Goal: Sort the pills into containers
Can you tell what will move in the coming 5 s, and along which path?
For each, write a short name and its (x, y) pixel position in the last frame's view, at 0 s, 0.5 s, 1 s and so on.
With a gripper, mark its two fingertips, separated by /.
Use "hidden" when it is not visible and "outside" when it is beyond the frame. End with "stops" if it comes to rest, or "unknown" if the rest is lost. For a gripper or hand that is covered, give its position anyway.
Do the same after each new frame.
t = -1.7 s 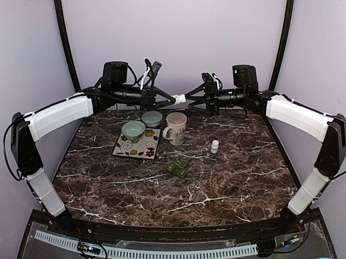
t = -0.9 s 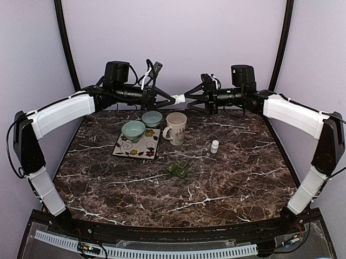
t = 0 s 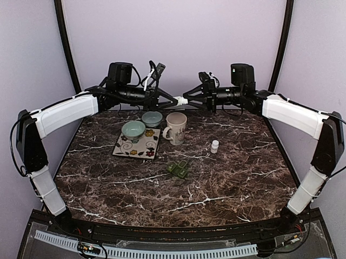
robot's left gripper: (176, 102)/(177, 104) (176, 99)/(176, 100) (176, 99)/(174, 97) (176, 101)/(173, 99) (176, 101)/(173, 99) stops
robot's right gripper: (183, 97)/(184, 101) (183, 95)/(184, 97) (183, 92)/(185, 91) (182, 95)/(184, 92) (180, 96)/(184, 92) (182, 91)/(187, 88) (184, 84)/(188, 84) (194, 85)/(197, 93) (192, 90)/(195, 102) (187, 92)/(190, 104) (184, 93)/(187, 105)

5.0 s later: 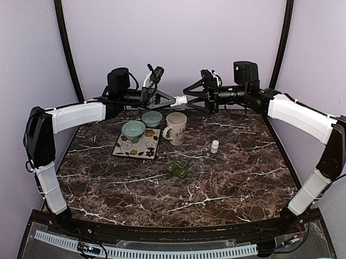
white pill bottle: (178, 101) (178, 102) (177, 102) (177, 102) (176, 109) (172, 119) (168, 131) (168, 147) (168, 158) (168, 164) (169, 167)
white bottle cap: (185, 99) (184, 100) (184, 100) (184, 101) (185, 102) (188, 101) (195, 108) (201, 115) (205, 120) stops
robot's left gripper: (175, 103)/(174, 102) (175, 104)/(174, 102) (175, 104)/(174, 103) (175, 104)/(174, 103) (174, 110)/(173, 108) (169, 121)/(168, 119) (164, 133)/(164, 133) (162, 152)/(163, 152) (164, 159)/(166, 159) (165, 164)/(167, 165) (166, 169)/(169, 169)
robot's right gripper: (184, 93)/(187, 105) (182, 97)/(184, 106) (182, 101)/(183, 104) (182, 100)/(184, 103) (184, 103)/(186, 105) (186, 102)/(188, 104) (195, 109)/(197, 111) (201, 114)/(204, 115) (204, 122)/(207, 122) stops

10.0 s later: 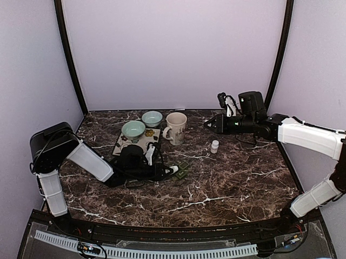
white pill bottle: (172, 169) (172, 169) (172, 169) (172, 169) (171, 169) (170, 170) (168, 160) (170, 136) (170, 125) (171, 120) (171, 119)
white bottle cap: (206, 124) (206, 124) (206, 124) (205, 124) (205, 124) (204, 124) (199, 121) (196, 111) (188, 107) (182, 114) (181, 114)
robot's left gripper: (169, 171)/(172, 171) (168, 170)/(172, 170) (168, 170)/(172, 171) (168, 170)/(172, 171) (168, 169)/(172, 170) (166, 172)/(170, 173) (165, 161)/(167, 161) (167, 137)/(167, 136) (168, 126)/(166, 124) (170, 122)/(167, 119) (170, 123)/(167, 120)
robot's right gripper: (205, 125)/(209, 125) (205, 125)/(208, 125) (205, 125)/(208, 125) (205, 125)/(208, 126) (205, 125)/(208, 126) (204, 126)/(207, 126) (197, 125)/(199, 125) (194, 114)/(196, 114) (187, 109)/(189, 109) (181, 119)/(184, 118) (180, 119)/(182, 118)

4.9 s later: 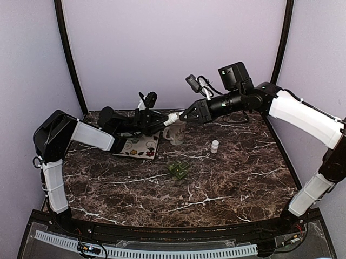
robot's left gripper: (170, 123)/(167, 119) (170, 123)/(167, 120) (171, 123)/(168, 120) (171, 121)/(168, 118) (170, 123)/(167, 120) (170, 125)/(167, 122) (170, 124)/(167, 120) (170, 123)/(167, 120) (170, 122)/(167, 119) (171, 120)/(169, 118) (173, 115)/(172, 115)

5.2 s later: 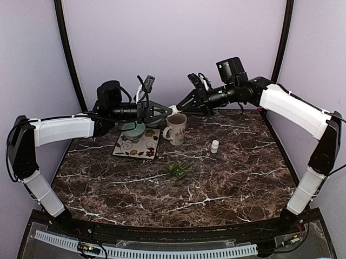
white pill bottle: (172, 111) (171, 110) (171, 113) hidden hidden hidden hidden (161, 102) (159, 100) (168, 106) (169, 109)
white bottle cap: (177, 108) (176, 107) (175, 110) hidden hidden hidden hidden (165, 98) (163, 97) (172, 102) (174, 106)
robot's left gripper: (172, 112)/(172, 113) (171, 110)/(174, 112) (170, 114)/(174, 118) (169, 117)/(174, 123) (169, 114)/(174, 121) (170, 112)/(176, 119) (168, 111)/(174, 117) (156, 102)/(162, 107) (154, 98)/(157, 100) (166, 113)/(165, 113) (167, 114)/(165, 112)
robot's right gripper: (176, 110)/(178, 112) (174, 106)/(176, 109) (173, 111)/(175, 113) (173, 115)/(175, 118) (173, 113)/(175, 116) (169, 112)/(173, 117) (171, 110)/(176, 115) (177, 110)/(183, 114) (186, 108)/(191, 108) (183, 103)/(188, 102) (181, 104)/(185, 104)

